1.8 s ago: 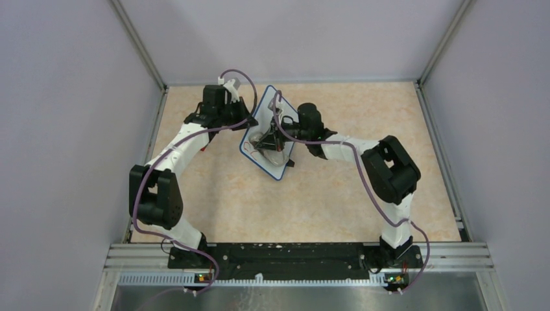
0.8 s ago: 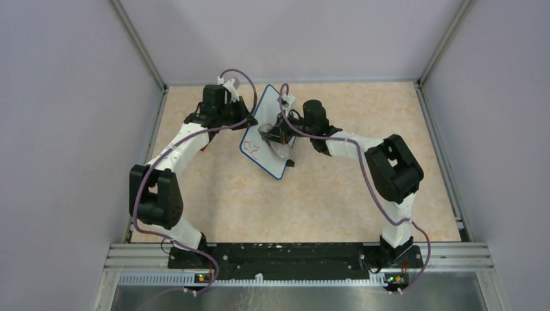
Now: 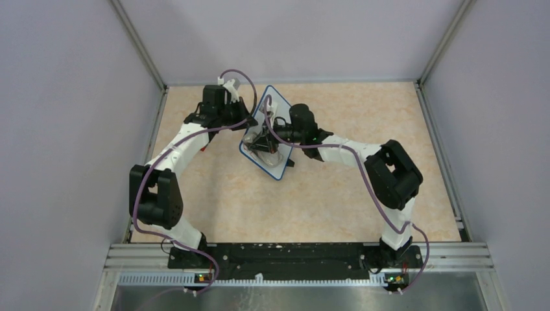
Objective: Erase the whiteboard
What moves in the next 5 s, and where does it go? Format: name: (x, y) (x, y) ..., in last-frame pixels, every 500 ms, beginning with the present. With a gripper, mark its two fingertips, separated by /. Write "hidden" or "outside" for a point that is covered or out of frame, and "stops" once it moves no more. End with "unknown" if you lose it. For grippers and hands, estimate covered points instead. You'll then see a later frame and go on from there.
grey sponge eraser: (264, 148) (261, 152) (262, 157) (275, 166) (274, 166) (269, 162) (278, 155) (269, 151) (261, 152) (269, 154) (257, 151)
robot's right gripper: (248, 148)/(248, 148) (247, 153)/(247, 153) (249, 159)/(249, 159) (262, 166)/(262, 166) (261, 165)/(261, 165) (254, 158)/(254, 158) (267, 146)/(267, 146) (262, 145)/(262, 145) (244, 145)/(244, 145) (264, 146)/(264, 146) (238, 143)/(238, 143)

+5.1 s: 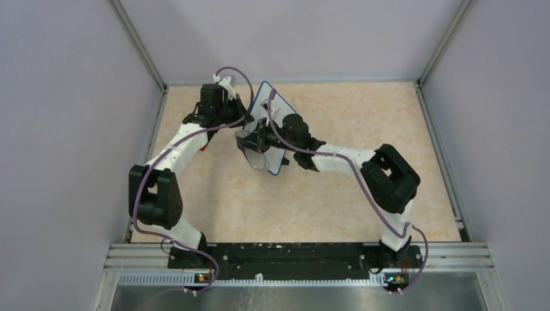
grey sponge eraser: (251, 150) (262, 152) (270, 152) (279, 151) (266, 146) (261, 148) (266, 148) (276, 148) (276, 149) (252, 149) (253, 160)
robot's right gripper: (240, 143)/(240, 143) (251, 146)/(251, 146) (237, 143)/(237, 143) (277, 142)/(277, 142) (254, 138)/(254, 138) (249, 142)/(249, 142) (257, 140)/(257, 140) (264, 139)/(264, 139) (266, 140)/(266, 140) (236, 144)/(236, 144) (238, 154)/(238, 154)

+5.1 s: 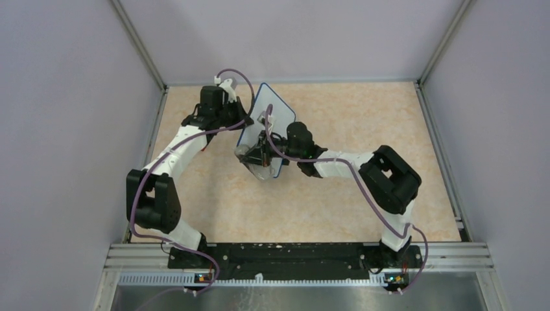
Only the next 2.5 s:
grey sponge eraser: (253, 162) (293, 159) (312, 151) (320, 158) (349, 171) (350, 174)
robot's left gripper: (252, 122)/(253, 122) (254, 122)/(255, 122) (250, 132)/(260, 131) (239, 128)/(260, 128) (212, 117)/(237, 116) (195, 98)/(222, 106)
robot's right gripper: (241, 160)/(241, 160) (288, 150)/(288, 150) (309, 141)/(309, 141) (311, 142)/(311, 142) (345, 157)/(355, 158) (384, 109)/(412, 110)

